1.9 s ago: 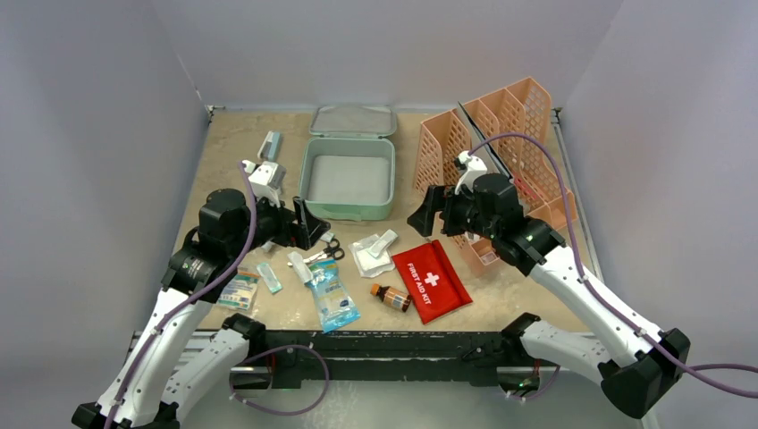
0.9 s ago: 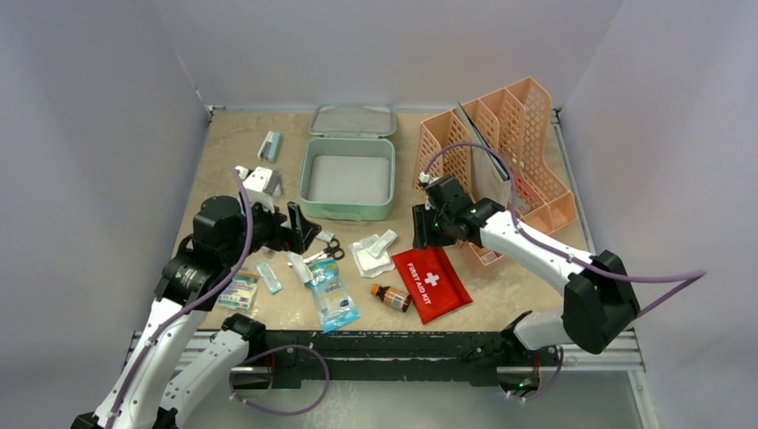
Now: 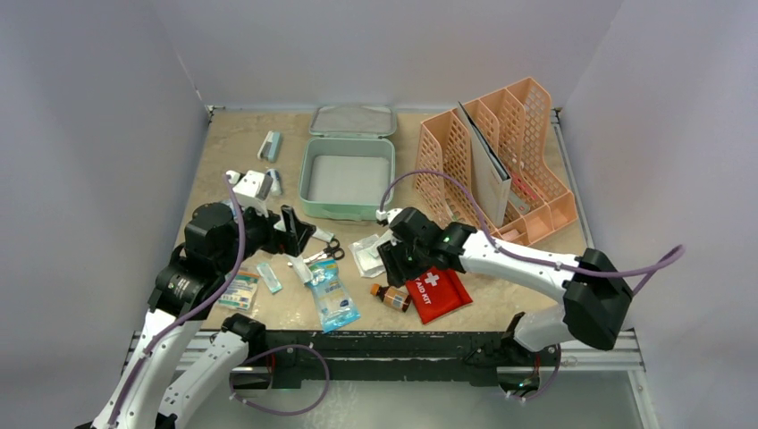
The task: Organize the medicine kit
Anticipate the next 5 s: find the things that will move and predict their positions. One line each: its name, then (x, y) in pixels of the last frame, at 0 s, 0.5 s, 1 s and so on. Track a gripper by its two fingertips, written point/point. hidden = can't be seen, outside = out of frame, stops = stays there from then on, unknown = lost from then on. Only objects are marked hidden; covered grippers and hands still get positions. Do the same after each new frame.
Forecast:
red first aid pouch: (431, 281) (431, 281) (431, 281) (432, 280) (435, 276) (436, 274) (436, 274) (427, 255) (403, 237) (376, 234) (367, 238)
robot's left gripper: (283, 216)/(315, 226) (273, 214)/(308, 224) (272, 215)/(306, 224) (271, 215)/(305, 225) (271, 215)/(305, 226) (272, 216)/(306, 226) (273, 216)/(306, 227) (277, 218)/(308, 227) (317, 206)/(342, 212) (345, 179)/(363, 193) (362, 201)/(363, 201)
robot's right gripper: (389, 282)/(404, 273) (388, 273)/(404, 264) (417, 263)/(433, 256) (437, 260)/(447, 255) (442, 254)/(447, 252) (448, 250)/(453, 247) (449, 250)/(452, 248) (445, 231)/(445, 231) (424, 205)/(424, 205) (391, 199)/(391, 199) (376, 210)/(380, 207)

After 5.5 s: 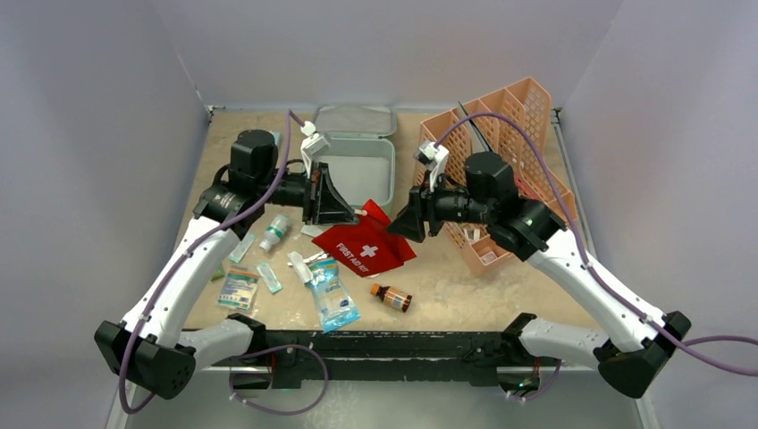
red first aid pouch: (365, 243) (366, 245) (366, 247) (380, 233) (394, 223) (387, 225) (378, 228) (382, 226) (399, 217) (410, 211) (416, 213)
robot's left gripper: (360, 218)/(360, 219) (358, 223)/(358, 224) (357, 224)/(357, 226) (358, 209)/(361, 216) (346, 202)/(359, 204) (355, 207)/(367, 205) (368, 224)/(377, 222) (359, 228)/(360, 227) (359, 227)/(370, 226) (353, 231)/(368, 231) (369, 237)/(384, 241)
robot's right gripper: (388, 226)/(397, 214) (393, 243)/(396, 233) (390, 243)/(390, 236) (389, 237)/(389, 237) (408, 215)/(408, 215) (388, 218)/(388, 218) (382, 220)/(382, 220) (400, 217)/(400, 217) (407, 211)/(407, 211) (417, 204)/(417, 204) (423, 206)/(423, 206)

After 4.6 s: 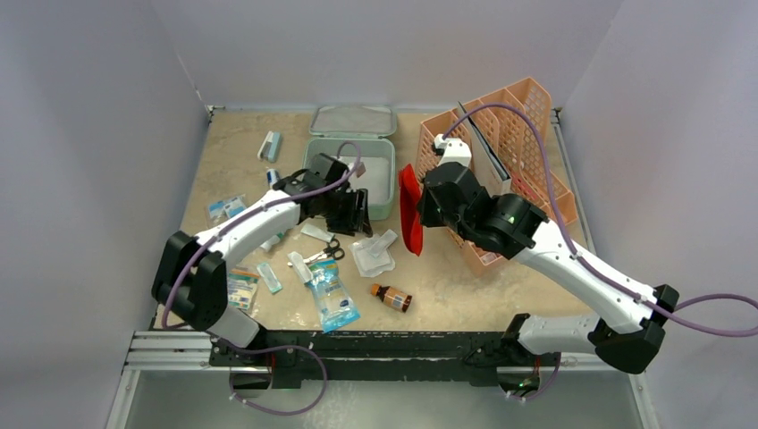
red first aid pouch: (411, 210) (417, 213) (419, 214) (415, 217) (405, 225) (384, 221) (377, 218) (374, 216) (381, 219) (387, 223) (387, 223)
small white gauze packet: (383, 243) (383, 243) (383, 243) (381, 235) (377, 215) (382, 213) (373, 216) hidden hidden hidden hidden
robot's left gripper: (357, 233)/(372, 234) (370, 239)/(385, 243) (378, 244)/(387, 246) (381, 237)/(387, 239) (376, 217)/(381, 218) (380, 215)/(385, 214) (371, 218)/(378, 217) (363, 221)/(381, 219) (335, 219)/(354, 215) (293, 252)/(305, 245) (291, 268)/(299, 262)
robot's right gripper: (419, 204)/(419, 204) (425, 207)/(425, 207) (427, 208)/(427, 208) (427, 213)/(427, 213) (412, 220)/(412, 220) (392, 215)/(392, 215) (385, 212)/(385, 212) (382, 212)/(382, 212) (388, 216)/(388, 216) stops

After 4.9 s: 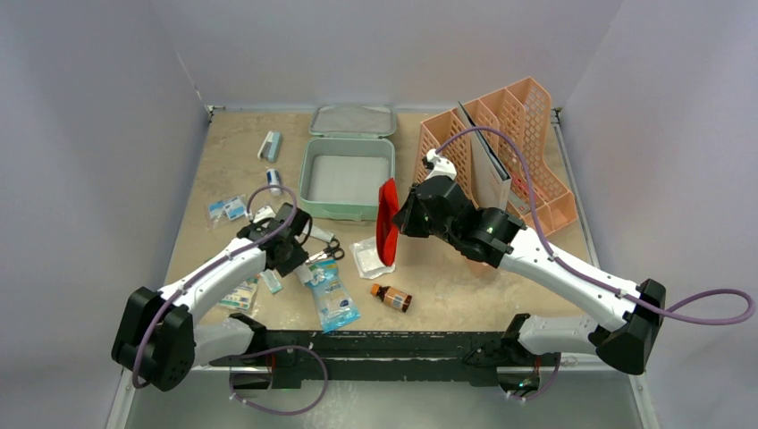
red first aid pouch: (387, 223) (387, 223) (384, 225) (375, 227) (373, 227) (372, 227) (372, 226) (376, 225) (380, 223) (385, 223) (387, 224)
white wrapped bandage: (300, 267) (296, 264) hidden (354, 205) hidden hidden hidden hidden hidden hidden hidden
robot's left gripper: (291, 267)/(300, 261) (295, 265)/(297, 264) (297, 242)/(298, 241) (345, 204)/(346, 203) (371, 215)/(372, 214) (366, 220)/(368, 219) (355, 212)/(364, 209) (296, 235)/(305, 227) (262, 269)/(269, 260) (266, 283)/(275, 272) (274, 277)/(277, 273)
robot's right gripper: (394, 218)/(394, 218) (394, 218)/(394, 218) (391, 219)/(391, 219) (382, 224)/(382, 224) (376, 222)/(376, 222) (376, 221)/(376, 221) (376, 222)/(376, 222) (380, 220)/(380, 220) (387, 217)/(387, 217) (390, 217)/(390, 217) (393, 221)/(393, 221)

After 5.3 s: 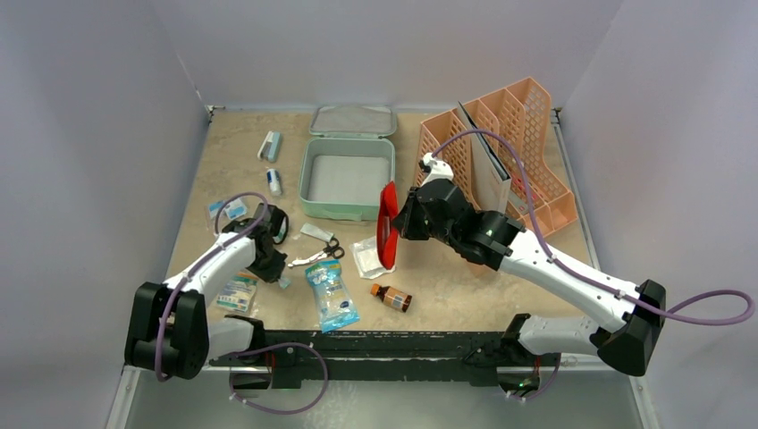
red first aid pouch: (387, 225) (380, 227) (366, 230) (360, 233) (354, 233) (353, 233) (364, 230) (374, 222) (381, 217) stops
teal plaster strip packet: (277, 276) (292, 244) (329, 204) (355, 207) (347, 220) hidden hidden hidden hidden hidden hidden
robot's left gripper: (274, 278)/(276, 276) (279, 243)/(281, 241) (328, 209)/(330, 207) (354, 212)/(356, 211) (348, 225)/(350, 224) (350, 228)/(356, 225) (341, 224)/(350, 221) (314, 227)/(325, 220) (309, 228)/(316, 220) (310, 234)/(316, 226) (312, 236)/(318, 229)
robot's right gripper: (393, 221)/(393, 221) (390, 222)/(390, 222) (372, 226)/(372, 226) (365, 226)/(365, 226) (361, 226)/(361, 226) (359, 227)/(359, 227) (369, 224)/(369, 224) (379, 216)/(379, 216) (387, 213)/(387, 213) stops

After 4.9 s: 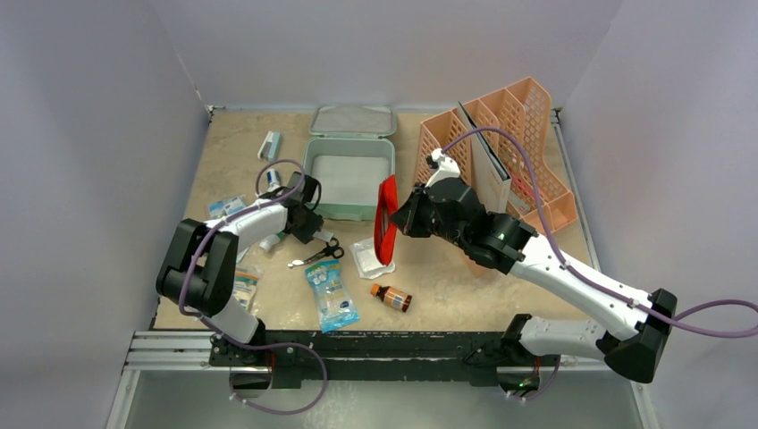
robot's left gripper: (312, 236)/(318, 229) (312, 236)/(313, 234) (304, 229)/(305, 227) (304, 237)/(311, 229) (309, 239)/(317, 230) (311, 236)/(313, 234) (307, 228)/(309, 227) (308, 219)/(313, 216) (312, 228)/(320, 222) (315, 235)/(322, 230) (319, 233)/(320, 232)

